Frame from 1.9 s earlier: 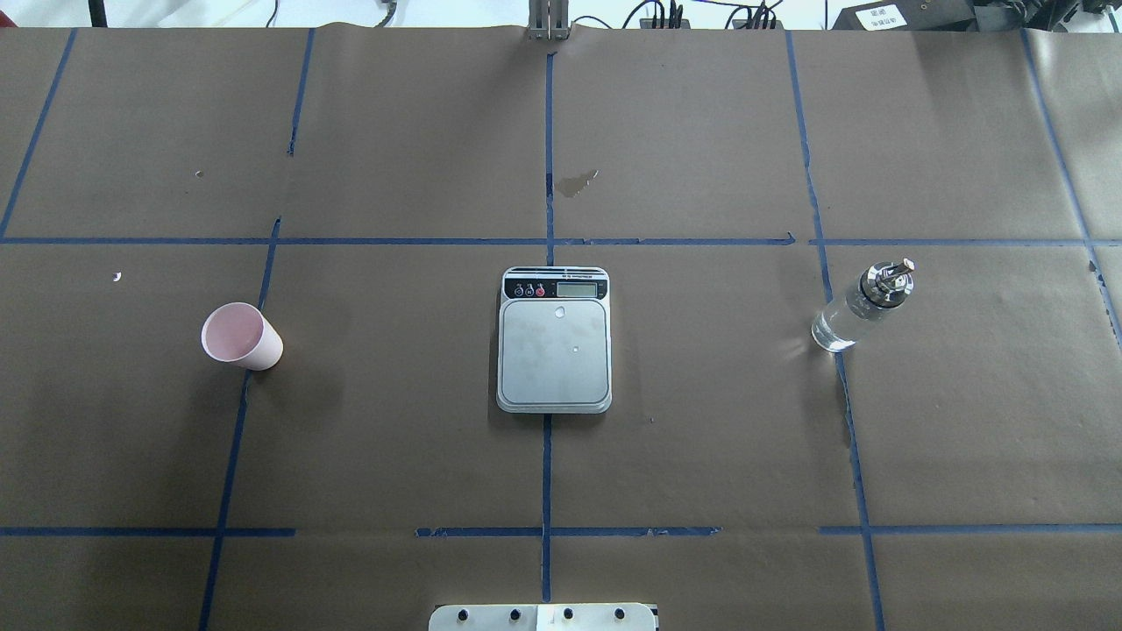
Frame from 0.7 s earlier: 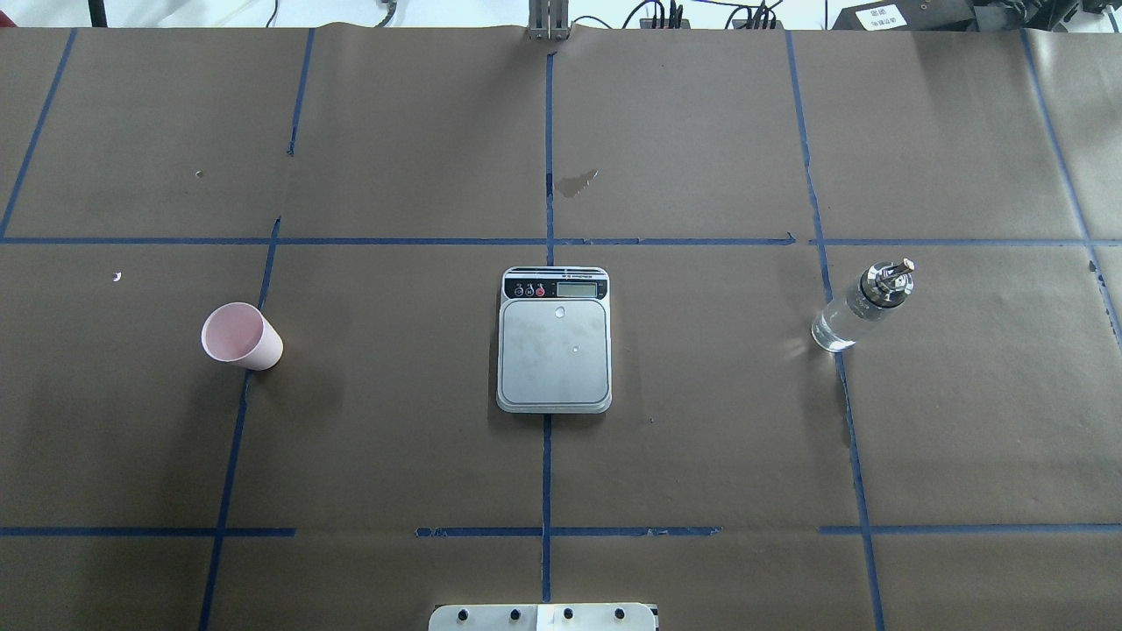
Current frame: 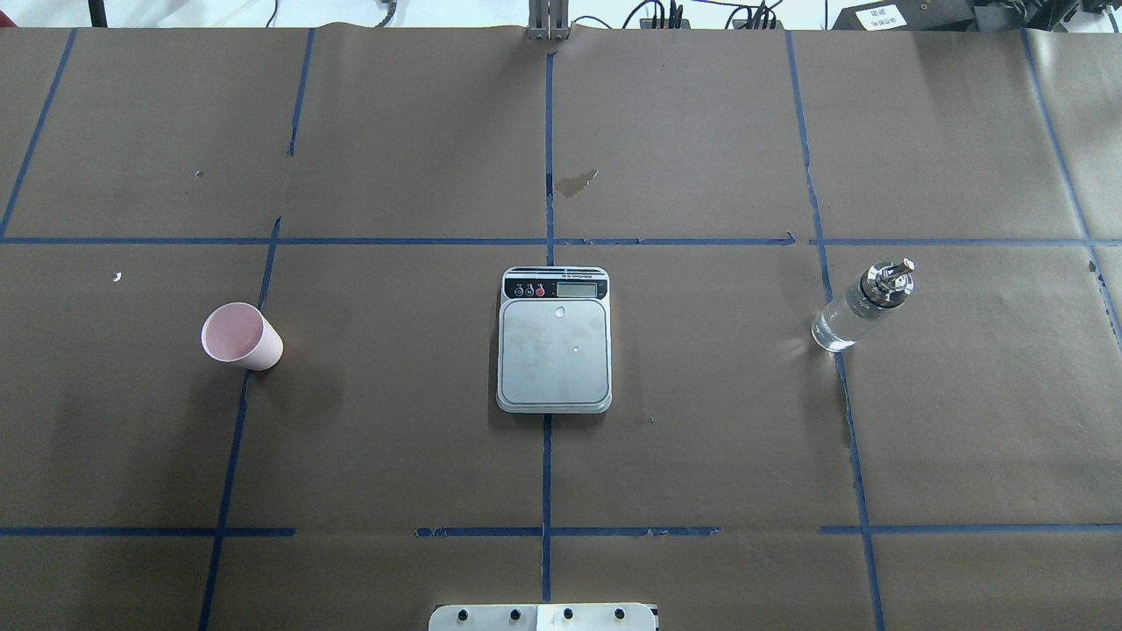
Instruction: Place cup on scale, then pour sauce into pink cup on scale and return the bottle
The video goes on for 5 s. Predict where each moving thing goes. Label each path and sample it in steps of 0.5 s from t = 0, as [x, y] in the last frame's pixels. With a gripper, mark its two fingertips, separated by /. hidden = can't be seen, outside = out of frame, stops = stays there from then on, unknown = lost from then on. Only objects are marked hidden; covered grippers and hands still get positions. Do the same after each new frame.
pink cup: [242, 337] [242, 337] [242, 337] [242, 337] [242, 337] [242, 337] [242, 337] [271, 319] [320, 300] [462, 318] [549, 330]
robot's left gripper: outside outside outside outside [89, 285]/[156, 277] [149, 322]/[215, 317] [179, 338]/[232, 335] [216, 337]/[217, 336] [298, 303]/[300, 302] [477, 323]/[479, 322] [522, 338]/[523, 338]

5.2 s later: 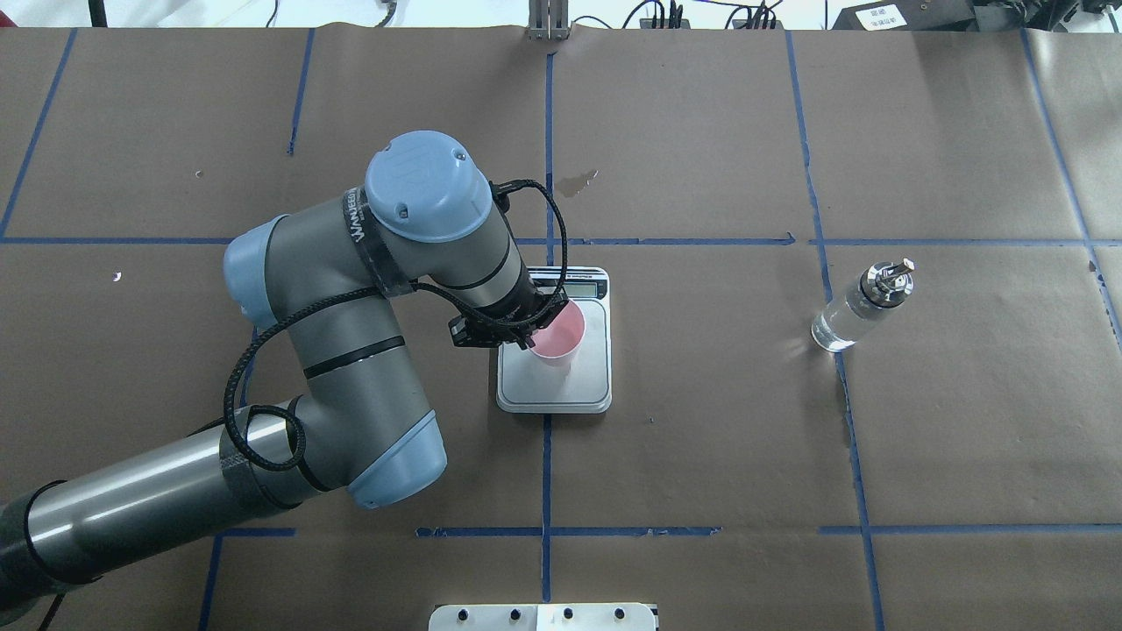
robot's left gripper: [524, 339]/[526, 338] [521, 341]/[523, 340] [517, 343]/[528, 339] [511, 323]/[551, 307] [469, 251]/[511, 230] [421, 206]/[462, 185] [342, 166]/[388, 152] [236, 117]/[285, 116] [140, 97]/[190, 106] [124, 89]/[176, 100] [125, 87]/[177, 97]
robot's right gripper: outside outside outside outside [1066, 243]/[1120, 240] [918, 280]/[976, 276] [837, 351]/[904, 344] [838, 363]/[908, 357] [828, 346]/[899, 342] [822, 325]/[891, 324] [818, 308]/[886, 310]

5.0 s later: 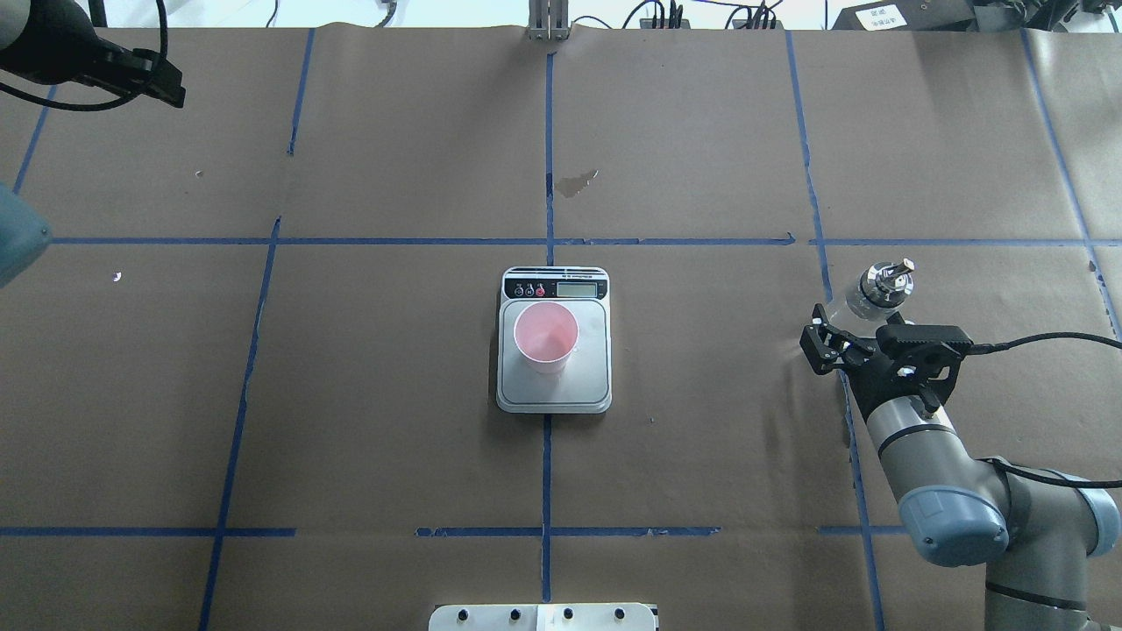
clear bottle with metal spout: [861, 307] [861, 307] [859, 305] [828, 283] [771, 264] [733, 261] [693, 256] [662, 259] [653, 273] stops
robot's right gripper: [819, 307]/[887, 309] [824, 302]/[890, 305] [824, 295]/[872, 296] [790, 270]/[838, 264] [735, 254]/[784, 245] [695, 249]/[745, 233] [667, 261]/[713, 238] [648, 260]/[686, 229] [656, 278]/[678, 242] [664, 277]/[674, 241] [666, 267]/[668, 231]

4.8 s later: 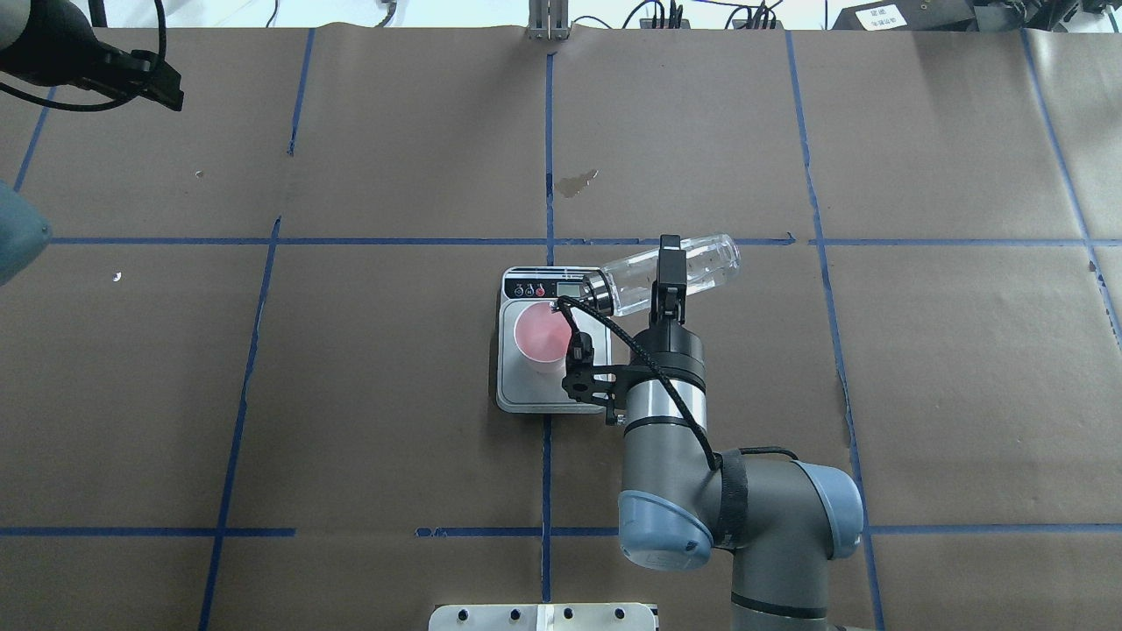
clear bottle with metal spout: [656, 275] [659, 269] [662, 262] [666, 256] [666, 261] [659, 279] [699, 292] [788, 306] [855, 322] [856, 330] [853, 334]
robot's right gripper: [665, 271]/[670, 235] [669, 264]/[668, 229] [675, 256]/[668, 222] [683, 247]/[669, 214] [679, 253]/[681, 219] [644, 276]/[679, 247] [654, 283]/[703, 266] [767, 298]/[817, 289] [818, 311]/[866, 306] [817, 318]/[864, 314] [812, 323]/[859, 318]

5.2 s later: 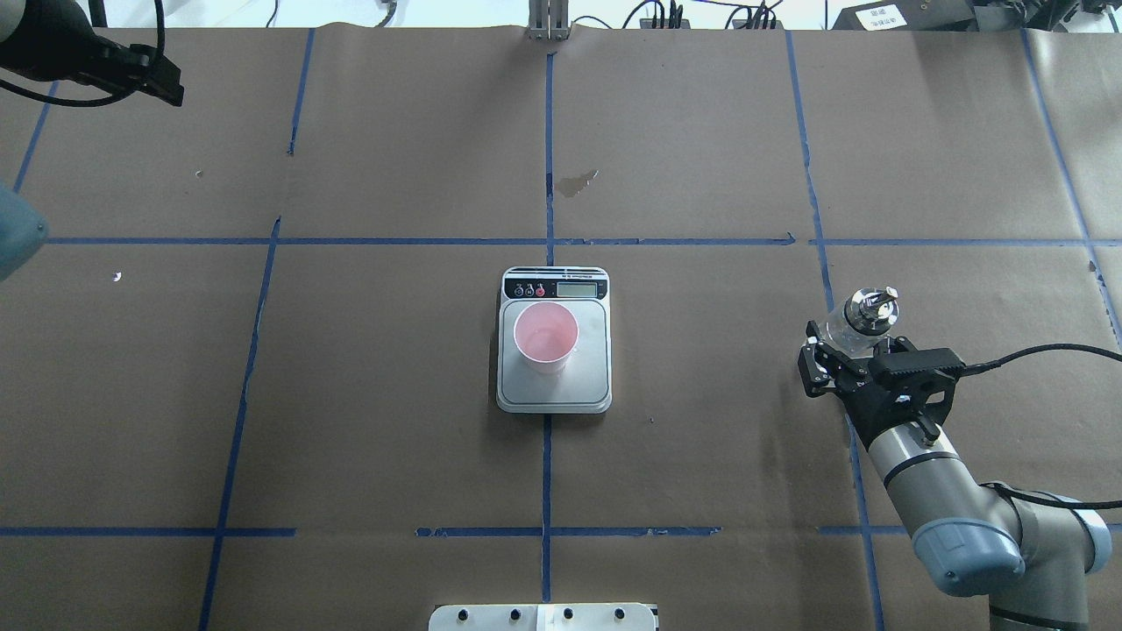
robot's left gripper: [121, 86]/[176, 96] [120, 85]/[175, 94] [118, 85]/[173, 94] [118, 84]/[173, 94] [117, 86]/[172, 96] [107, 83]/[162, 93] [48, 96]/[101, 112] outside outside outside outside
robot's right gripper: [811, 323]/[858, 319] [809, 326]/[855, 322] [803, 333]/[866, 327] [812, 354]/[878, 346] [833, 384]/[897, 373] [875, 402]/[938, 389] [936, 394]/[1000, 379] [974, 334]/[1040, 319] [1017, 227]/[1083, 212] outside outside

